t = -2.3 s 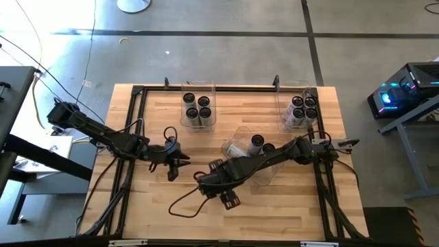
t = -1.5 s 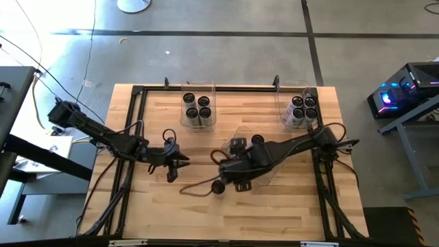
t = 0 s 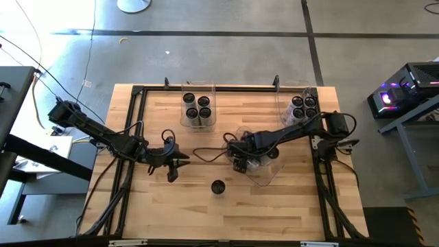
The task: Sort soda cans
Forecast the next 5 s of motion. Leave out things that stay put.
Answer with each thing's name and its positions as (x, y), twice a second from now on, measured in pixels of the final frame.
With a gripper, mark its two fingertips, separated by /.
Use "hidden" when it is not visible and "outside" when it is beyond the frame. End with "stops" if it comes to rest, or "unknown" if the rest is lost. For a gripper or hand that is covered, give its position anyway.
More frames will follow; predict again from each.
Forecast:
silver soda can with black top: (248, 159) (248, 159) (247, 156) hidden (231, 155) (231, 154) (231, 156) (231, 156) (231, 156) (226, 148) (203, 151)
robot's left gripper: (190, 158)/(190, 162) (190, 158)/(190, 162) (190, 158)/(190, 162) (190, 155)/(191, 159) (205, 156)/(204, 164) (222, 137)/(222, 156) (231, 142)/(231, 160) (232, 147)/(231, 161) (232, 147)/(231, 160) (229, 141)/(229, 155) (206, 136)/(209, 148)
robot's right gripper: (236, 161)/(240, 148) (236, 159)/(239, 150) (235, 153)/(239, 143) (236, 144)/(241, 134) (225, 160)/(230, 148) (226, 160)/(230, 147) (226, 160)/(230, 147) (226, 161)/(230, 147) (225, 160)/(230, 146) (226, 158)/(232, 141) (231, 159)/(237, 141)

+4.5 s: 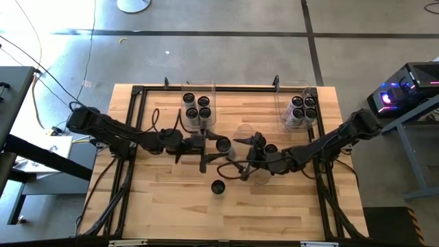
silver soda can with black top: (218, 189) (218, 189) (218, 189) (218, 189) (218, 189) (218, 188) (226, 182) (257, 163) (260, 169) (259, 172) (260, 177)
silver soda can with black top: (226, 148) (203, 151) (192, 159) (189, 165) stops
robot's left gripper: (229, 141)/(229, 155) (206, 136)/(209, 148) (193, 154)/(195, 166) (195, 157)/(197, 171) stops
robot's right gripper: (226, 158)/(232, 141) (231, 159)/(237, 141) (229, 171)/(233, 153) (226, 180)/(228, 162) (225, 192)/(222, 173) (216, 197)/(214, 179) (217, 191)/(216, 179) (254, 162)/(259, 150) (256, 172)/(261, 161) (255, 176)/(260, 165) (256, 179)/(261, 164)

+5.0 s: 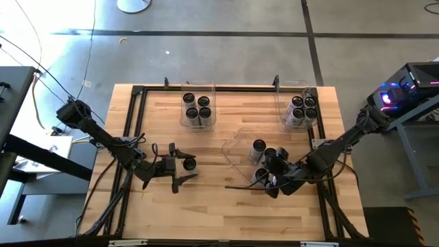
robot's right gripper: (256, 179)/(261, 164) (270, 156)/(280, 142) (263, 155)/(272, 143) (263, 155)/(273, 142) (265, 158)/(274, 146) (269, 161)/(275, 152) (270, 169)/(277, 158) (269, 171)/(276, 160) (274, 171)/(281, 159) (254, 153)/(259, 140) (249, 143)/(256, 132)

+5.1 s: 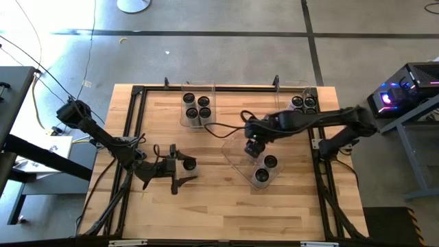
silver soda can with black top: (190, 167) (190, 167) (190, 167) (190, 167) (190, 167) (190, 167) (190, 167) (192, 167) (195, 168) (206, 163) (234, 157)
robot's left gripper: (196, 160)/(198, 177) (196, 160)/(198, 177) (196, 160)/(198, 176) (199, 162)/(199, 180) (178, 165)/(181, 182) (175, 158)/(181, 172) (186, 161)/(190, 176) (193, 161)/(195, 176) (197, 165)/(198, 177) (196, 165)/(196, 180) (193, 163)/(195, 178)
robot's right gripper: (248, 144)/(255, 133) (254, 149)/(261, 138) (255, 156)/(260, 144) (252, 152)/(257, 140) (245, 153)/(250, 140) (226, 158)/(232, 143) (208, 173)/(212, 158) (193, 169)/(196, 155) (191, 173)/(192, 159) (195, 170)/(197, 159) (232, 156)/(237, 145)

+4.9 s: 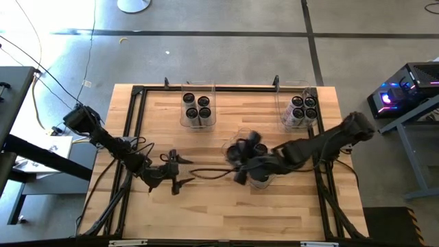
clear plastic bin: (253, 158) (253, 158) (253, 158) (253, 158) (253, 158) (253, 158) (248, 155) (242, 151) (241, 149) (242, 147) (242, 142)
silver soda can with black top: (261, 178) (261, 178) (261, 178) hidden hidden (261, 178) (255, 174) (249, 169) (247, 167) (247, 165) (246, 160)
silver soda can with black top: (233, 156) (241, 160) (244, 163) (248, 166) (250, 166) (250, 166) (245, 163) (239, 158) (238, 156) (238, 153) (238, 149)
silver soda can with black top: (259, 153) (259, 153) (259, 153) (259, 153) (259, 153) (259, 153) (254, 150) (249, 146) (249, 144) (250, 143) (250, 139)
silver soda can with black top: hidden hidden hidden hidden hidden (268, 165) (263, 161) (257, 157) (256, 155) (256, 154) (256, 150)
robot's left gripper: (193, 164)/(195, 179) (193, 163)/(195, 178) (193, 163)/(195, 178) (194, 163)/(196, 178) (194, 162)/(196, 177) (195, 160)/(198, 175) (196, 162)/(198, 176) (196, 165)/(197, 180) (213, 158)/(214, 169) (220, 152)/(220, 153) (221, 140)/(221, 140)
robot's right gripper: (222, 159)/(227, 147) (237, 161)/(241, 151) (238, 167)/(242, 156) (237, 167)/(242, 153) (261, 199)/(262, 183) (277, 202)/(279, 196) (261, 188)/(262, 188) (250, 183)/(250, 183) (249, 184)/(249, 184) (249, 182)/(249, 182) (245, 172)/(245, 172)

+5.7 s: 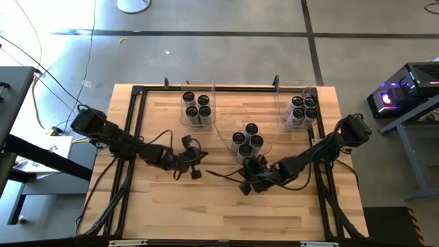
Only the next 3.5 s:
clear plastic bin: (243, 137) (243, 137) (246, 136) (245, 134) (242, 126) (242, 121) (241, 119) (236, 117)
silver soda can with black top: (244, 154) (244, 154) (245, 153) (244, 151) (238, 142) (236, 134) (235, 132) (229, 130)
silver soda can with black top: (238, 142) (238, 142) (240, 141) (239, 139) (235, 130) (234, 123) (234, 121) (229, 118)
silver soda can with black top: (250, 133) (250, 133) (253, 133) (252, 132) (249, 125) (248, 119) (248, 117) (244, 115)
silver soda can with black top: (255, 145) (255, 145) (257, 145) (256, 144) (251, 137) (249, 131) (249, 129) (244, 127)
robot's left gripper: (209, 153)/(209, 153) (218, 143)/(218, 143) (225, 137)/(225, 137) (220, 151)/(220, 151) (201, 155)/(201, 155) (174, 148)/(174, 148) (169, 154)/(169, 154) (172, 154)/(172, 154)
robot's right gripper: (238, 172)/(238, 172) (241, 180)/(241, 180) (253, 181)/(253, 181) (248, 165)/(248, 165) (239, 155)/(239, 155) (233, 146)/(233, 146) (264, 159)/(264, 159) (261, 141)/(261, 141)

